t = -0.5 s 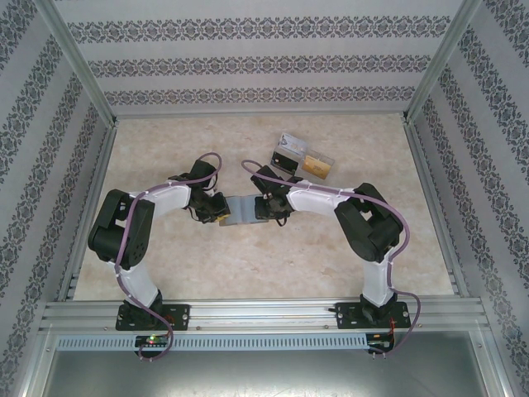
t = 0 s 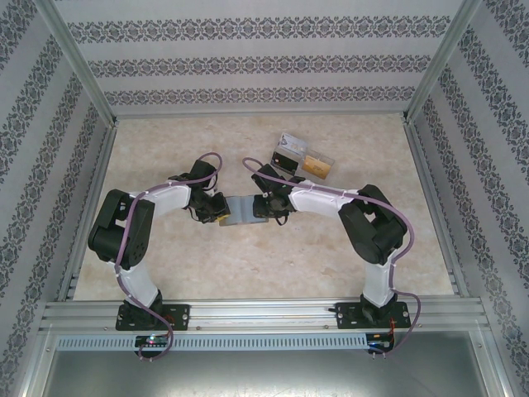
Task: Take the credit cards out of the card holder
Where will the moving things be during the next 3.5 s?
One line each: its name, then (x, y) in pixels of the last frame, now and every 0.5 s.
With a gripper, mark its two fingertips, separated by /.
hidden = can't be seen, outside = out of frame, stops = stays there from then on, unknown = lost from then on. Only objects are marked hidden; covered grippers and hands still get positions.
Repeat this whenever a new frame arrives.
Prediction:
robot's left gripper: (226, 216)/(228, 215) (226, 216)/(228, 215) (227, 216)/(228, 216) (214, 194)/(232, 187) (140, 195)/(169, 182) (132, 198)/(162, 189) (149, 191)/(178, 189) (155, 188)/(183, 186)
robot's right gripper: (257, 211)/(265, 211) (259, 213)/(263, 213) (248, 211)/(248, 211) (248, 191)/(262, 190) (329, 161)/(360, 165) (355, 177)/(384, 182) (345, 178)/(374, 180) (342, 179)/(370, 179)

